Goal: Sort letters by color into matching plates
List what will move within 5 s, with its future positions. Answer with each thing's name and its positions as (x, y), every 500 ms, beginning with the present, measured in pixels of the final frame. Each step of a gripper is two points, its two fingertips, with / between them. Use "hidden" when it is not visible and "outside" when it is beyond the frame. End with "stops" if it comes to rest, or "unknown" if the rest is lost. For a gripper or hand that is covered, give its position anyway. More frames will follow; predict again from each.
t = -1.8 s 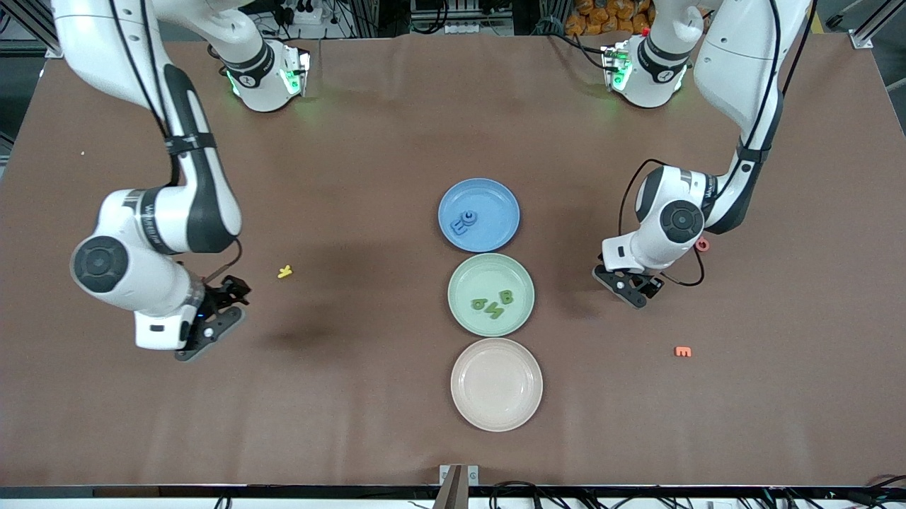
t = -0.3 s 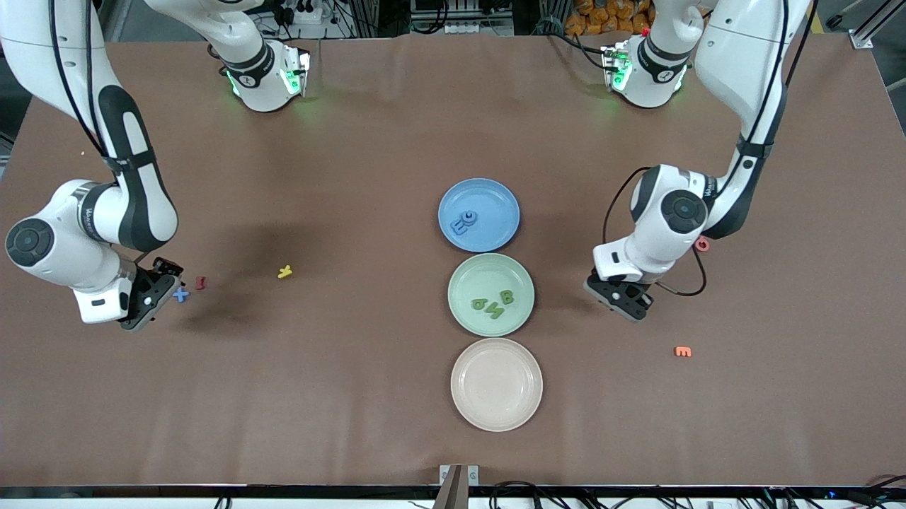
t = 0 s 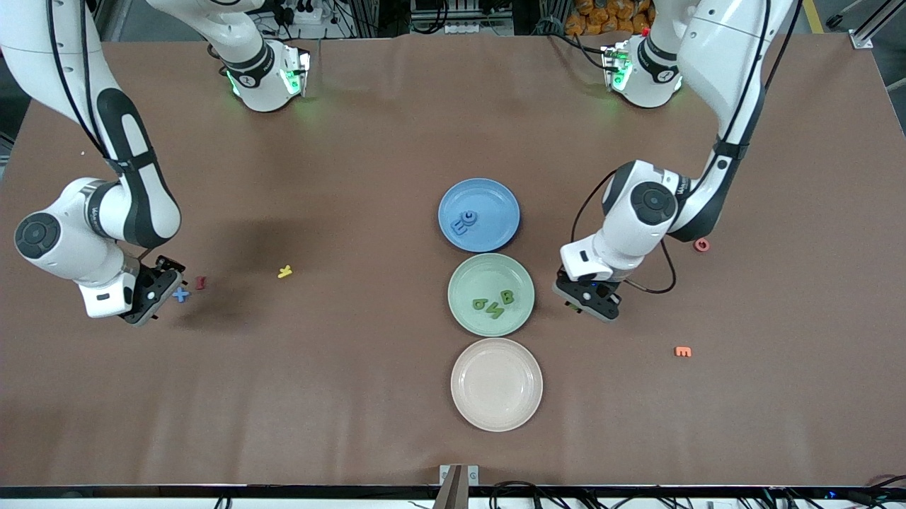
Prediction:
robot's left gripper: (568, 303)/(578, 309) (526, 303)/(536, 308) (487, 289)/(497, 293) (477, 284)/(496, 290) (496, 286)/(537, 296) (575, 275)/(624, 278) (670, 248)/(724, 244) (738, 222)/(795, 216) (774, 204)/(835, 196) (789, 204)/(850, 195) (788, 205)/(848, 195)
robot's right gripper: (154, 315)/(182, 283) (169, 312)/(194, 281) (164, 309)/(188, 278) (166, 309)/(189, 279) (165, 310)/(188, 279) (166, 311)/(190, 280) (169, 309)/(189, 282) (170, 307)/(187, 284) stops

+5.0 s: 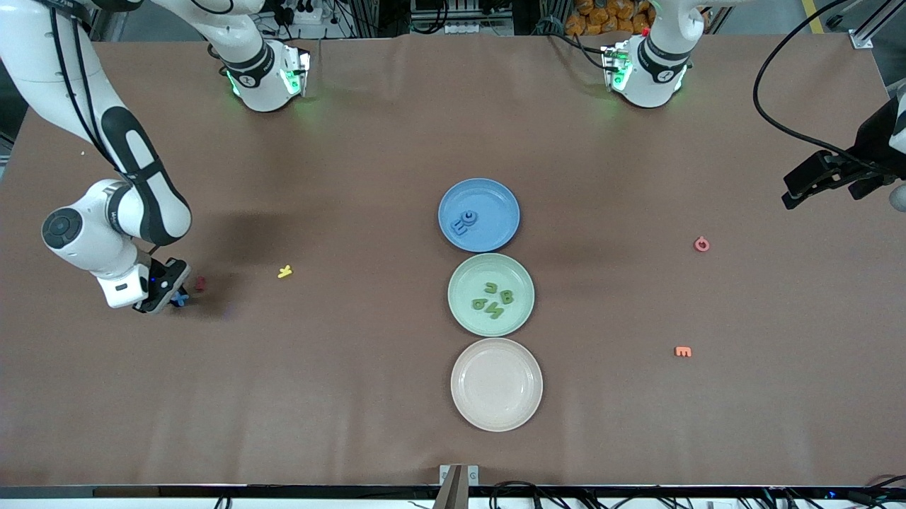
blue letter X: (180, 297) (175, 306) (186, 312) (250, 302) (319, 289) (377, 260) hidden hidden hidden (473, 236) (473, 236)
robot's left gripper: (788, 205)/(848, 196) (783, 206)/(843, 197) (778, 206)/(838, 198) (775, 208)/(835, 200) (775, 209)/(835, 200) stops
robot's right gripper: (175, 303)/(183, 293) (170, 312)/(178, 302) (182, 318)/(191, 309) (246, 308)/(257, 303) (330, 283)/(341, 281) (411, 241)/(422, 239) (460, 220)/(471, 218) (461, 220)/(473, 218) (447, 221)/(483, 216) (387, 267)/(425, 261) (276, 319)/(317, 313)

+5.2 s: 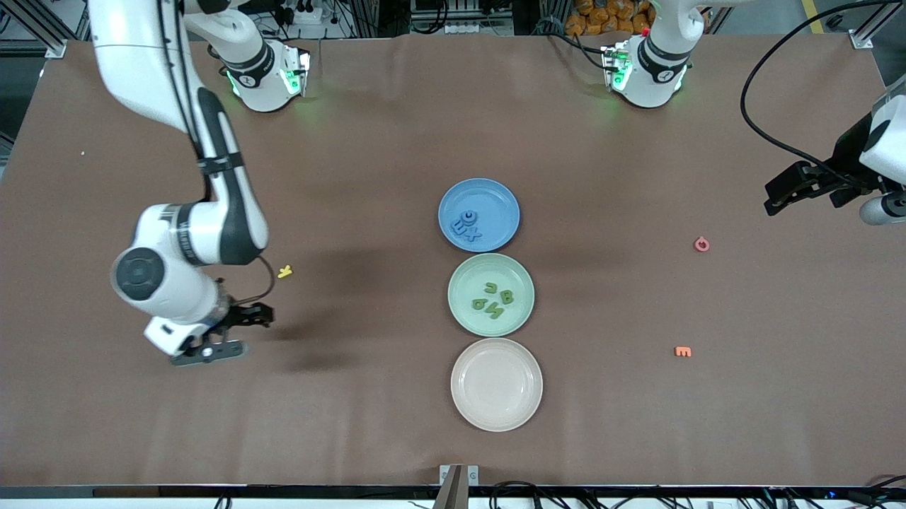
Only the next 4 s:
robot's right gripper: (224, 330)/(267, 323) (134, 328)/(182, 322) (78, 278)/(131, 273) (39, 207)/(92, 203) (25, 186)/(80, 185) (32, 204)/(86, 207) (50, 206)/(105, 208) stops

